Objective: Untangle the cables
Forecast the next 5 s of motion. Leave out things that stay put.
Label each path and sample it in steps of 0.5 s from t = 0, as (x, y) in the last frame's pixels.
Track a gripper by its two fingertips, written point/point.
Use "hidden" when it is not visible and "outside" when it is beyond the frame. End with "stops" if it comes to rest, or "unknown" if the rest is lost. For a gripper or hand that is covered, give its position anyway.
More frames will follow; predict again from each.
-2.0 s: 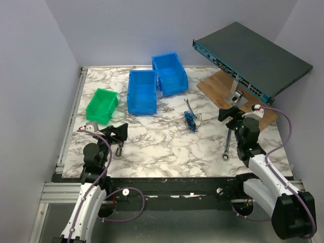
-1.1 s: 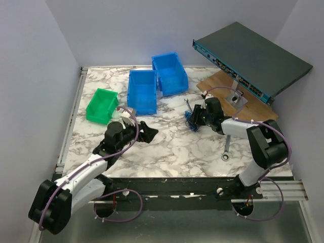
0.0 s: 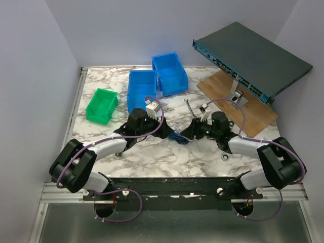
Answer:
thin blue cable: (178, 137) (178, 137) (184, 134) (183, 136) (176, 142) (177, 138) (172, 127) (159, 123) (155, 123) (149, 123) (143, 124)
thin blue cable: (179, 138) (178, 139) (184, 135) (183, 138) (176, 143) (178, 141) (189, 130) (194, 127) (199, 128) (209, 128) (219, 128)
thin purple cable: (179, 138) (178, 138) (184, 135) (183, 137) (176, 142) (178, 140) (186, 129) (188, 125) (193, 125) (203, 126) (214, 126)
thin black cable: (179, 138) (178, 138) (184, 135) (183, 137) (176, 142) (178, 140) (186, 129) (186, 127) (190, 126) (200, 127) (211, 127)
robot's left gripper: (164, 126)/(174, 131) (170, 133)/(176, 135) (165, 135)/(165, 135) (160, 129)/(168, 131) (171, 130)/(179, 132) (172, 131)/(172, 131) (150, 125)/(150, 125) (129, 122)/(129, 122) (121, 122)/(121, 121) (110, 125)/(110, 124) (106, 128)/(106, 128)
robot's right gripper: (180, 134)/(185, 132) (179, 141)/(181, 140) (185, 137)/(185, 137) (183, 141)/(183, 141) (178, 143)/(178, 143) (181, 139)/(181, 139) (196, 129)/(196, 129) (204, 126)/(204, 126) (207, 127)/(207, 127) (221, 127)/(221, 127) (231, 131)/(231, 131)

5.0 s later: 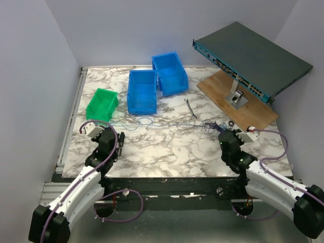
thin blue cable: (144, 124) (124, 125) (138, 121) (131, 116) (128, 89) (130, 67) (140, 81) (142, 99) stops
thin blue cable: (219, 128) (228, 126) (200, 129) (198, 130) (198, 130) (198, 130) (198, 130) (196, 131) (188, 136) stops
thin purple cable: (213, 127) (228, 126) (193, 127) (192, 127) (192, 127) (192, 127) (192, 127) (190, 128) (181, 133) (182, 134) (184, 136)
thin black cable: (210, 128) (228, 126) (193, 127) (193, 126) (192, 126) (192, 126) (192, 126) (191, 127) (182, 131) (183, 132) (186, 134)
robot's left gripper: (108, 127)/(108, 127) (105, 126)/(105, 125) (122, 116)/(122, 116) (119, 97)/(120, 97) (125, 75)/(125, 75) (125, 53)/(126, 53) (131, 69)/(135, 68) (128, 86)/(143, 83) (160, 120)/(171, 125) (168, 125)/(177, 128) (178, 134)/(179, 134)
robot's right gripper: (228, 130)/(228, 130) (232, 132)/(232, 132) (204, 130)/(204, 130) (202, 130)/(202, 130) (202, 130)/(202, 130) (202, 129)/(202, 129) (202, 129)/(202, 129) (200, 131)/(200, 131) (191, 136)/(191, 136) stops

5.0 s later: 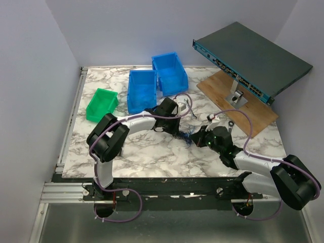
thin blue cable: (188, 137) (169, 122) (163, 124) (160, 122) (169, 125) (182, 129) (188, 131) (188, 140) (188, 148) (184, 150) (173, 139)
thin purple cable: (184, 136) (163, 123) (156, 125) (149, 123) (163, 126) (168, 127) (167, 125) (168, 129) (169, 133) (169, 133) (157, 127)
thin black cable: (186, 134) (170, 126) (167, 126) (154, 125) (164, 127) (171, 127) (171, 127) (173, 132) (175, 137) (175, 139) (166, 130)
robot's left gripper: (178, 134)/(178, 134) (152, 125)/(152, 125) (148, 125)/(148, 125) (141, 123)/(141, 123) (164, 127)/(164, 127) (166, 129)/(166, 129) (148, 123)/(148, 123) (155, 126)/(156, 126) (163, 128)/(163, 128) (165, 128)/(165, 128) (148, 121)/(149, 121)
robot's right gripper: (190, 136)/(190, 136) (207, 127)/(207, 127) (202, 130)/(202, 130) (227, 125)/(229, 127) (179, 133)/(188, 128) (178, 133)/(178, 132) (203, 126)/(203, 126) (183, 132)/(191, 128) (172, 135)/(175, 132) (173, 135)/(174, 134) (194, 124)/(195, 124)

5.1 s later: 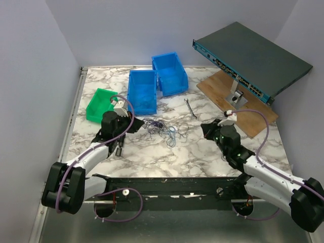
thin blue cable: (171, 137) (180, 140) (183, 152) (183, 159) (172, 148) (167, 147) (169, 144) (170, 134) (166, 139) (170, 142) (172, 147)
thin purple cable: (154, 126) (166, 131) (171, 137) (175, 140) (174, 126) (170, 125) (168, 123) (163, 117) (161, 123) (169, 126) (172, 129)
thin black cable: (165, 129) (170, 129) (175, 140) (179, 146) (176, 137) (174, 136) (173, 131) (173, 123) (168, 132) (170, 133) (173, 138)
robot's left gripper: (144, 121)/(144, 121) (155, 126)/(155, 126) (167, 132)/(167, 132) (167, 130)/(168, 132) (159, 124)/(163, 129) (168, 127)/(169, 129) (171, 127)/(171, 127) (151, 121)/(151, 121) (163, 128)/(163, 128) (169, 131)/(169, 132) (171, 136)/(171, 136)
robot's right gripper: (202, 125)/(202, 125) (181, 133)/(190, 129) (173, 138)/(177, 132) (174, 137)/(174, 137) (178, 121)/(178, 121) (172, 122)/(172, 122) (174, 121)/(174, 121) (204, 117)/(204, 117) (179, 124)/(190, 120) (173, 133)/(179, 126) (171, 139)/(172, 135)

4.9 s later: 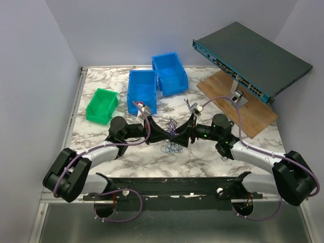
thin blue cable: (172, 147) (177, 147) (174, 138) (175, 137) (173, 137) (171, 138) (171, 138) (169, 137) (164, 134) stops
thin purple cable: (172, 129) (175, 127) (181, 123) (176, 124) (171, 123) (167, 123) (178, 121) (183, 120) (172, 120) (170, 120) (176, 121)
thin black cable: (172, 138) (176, 134) (179, 128) (175, 130) (170, 130) (165, 131) (166, 129) stops
robot's left gripper: (171, 135)/(171, 136) (166, 127)/(166, 127) (151, 122)/(151, 122) (141, 121)/(141, 121) (141, 122)/(142, 122) (142, 124)/(142, 124) (137, 122)/(138, 122) (128, 121)/(128, 121) (132, 123)/(132, 123) stops
robot's right gripper: (170, 140)/(173, 132) (183, 123)/(183, 123) (213, 122)/(213, 122) (200, 122)/(214, 124) (183, 125)/(196, 124) (175, 124)/(186, 122) (205, 120)/(205, 120) (222, 116)/(222, 116) (205, 113)/(217, 116) (177, 115)/(187, 113) (178, 116)/(179, 116)

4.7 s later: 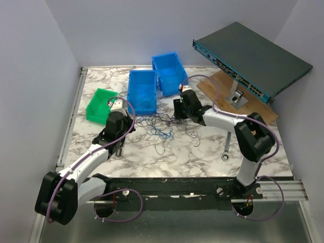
thin purple cable: (170, 120) (180, 121) (189, 123) (175, 125) (169, 125) (165, 126) (165, 127) (166, 127) (170, 124) (182, 121) (184, 125)
thin black cable: (162, 128) (165, 128) (167, 129) (162, 129) (157, 128) (153, 127) (155, 130) (157, 132) (158, 130) (166, 124) (165, 124)
robot's left gripper: (133, 121)/(133, 121) (129, 122)/(130, 122) (112, 124)/(113, 124) (122, 121)/(122, 121) (123, 120)/(133, 119) (128, 122)/(138, 121) (135, 119)/(145, 118) (147, 122)/(154, 122) (148, 126)/(148, 126) (119, 114)/(119, 114) (79, 102)/(79, 102)
robot's right gripper: (175, 115)/(183, 113) (186, 116)/(186, 116) (226, 116)/(226, 116) (204, 117)/(214, 119) (169, 125)/(183, 121) (158, 126)/(164, 123) (172, 126)/(172, 126) (172, 125)/(172, 125) (179, 122)/(179, 122) (209, 120)/(209, 120) (220, 125)/(220, 125)

